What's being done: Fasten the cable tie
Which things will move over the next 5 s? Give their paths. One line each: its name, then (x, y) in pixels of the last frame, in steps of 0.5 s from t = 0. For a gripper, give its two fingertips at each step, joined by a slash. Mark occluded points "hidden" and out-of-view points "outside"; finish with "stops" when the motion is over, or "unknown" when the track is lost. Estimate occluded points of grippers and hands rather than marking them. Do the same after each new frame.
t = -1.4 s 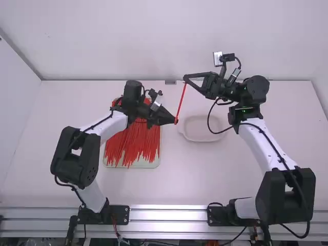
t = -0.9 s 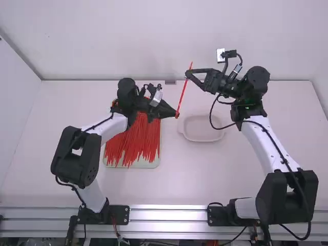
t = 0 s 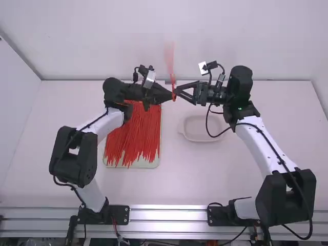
red cable tie: (172, 74) (176, 71) (181, 68) (181, 69) (196, 73) (203, 87) (200, 101) (196, 117) (200, 124) (203, 125) (203, 126)
robot's left gripper: (176, 97)/(176, 97) (171, 88)/(171, 88) (179, 95)/(179, 95) (180, 96)/(179, 98) (180, 89)/(177, 104) (169, 90)/(172, 101) (160, 95)/(168, 104) (150, 95)/(158, 102) (149, 96)/(157, 102) (145, 90)/(155, 93) (144, 86)/(154, 89)
robot's right gripper: (174, 91)/(176, 89) (178, 91)/(180, 87) (174, 87)/(176, 83) (175, 84)/(175, 84) (191, 84)/(191, 84) (202, 98)/(202, 98) (198, 108)/(198, 108) (194, 120)/(195, 120) (191, 120)/(208, 121) (194, 116)/(212, 118) (196, 120)/(215, 123)

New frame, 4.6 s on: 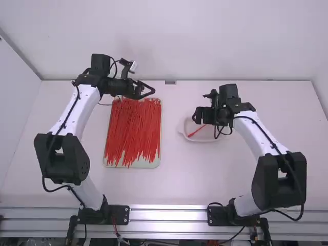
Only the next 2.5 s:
robot's left gripper: (144, 88)/(154, 91) (144, 85)/(154, 89) (139, 82)/(149, 85) (128, 80)/(137, 84) (112, 91)/(115, 92) (103, 115)/(103, 115)
robot's right gripper: (193, 117)/(211, 119) (197, 120)/(216, 122) (220, 116)/(237, 117) (230, 117)/(241, 118) (234, 132)/(236, 132) (232, 146)/(232, 146)

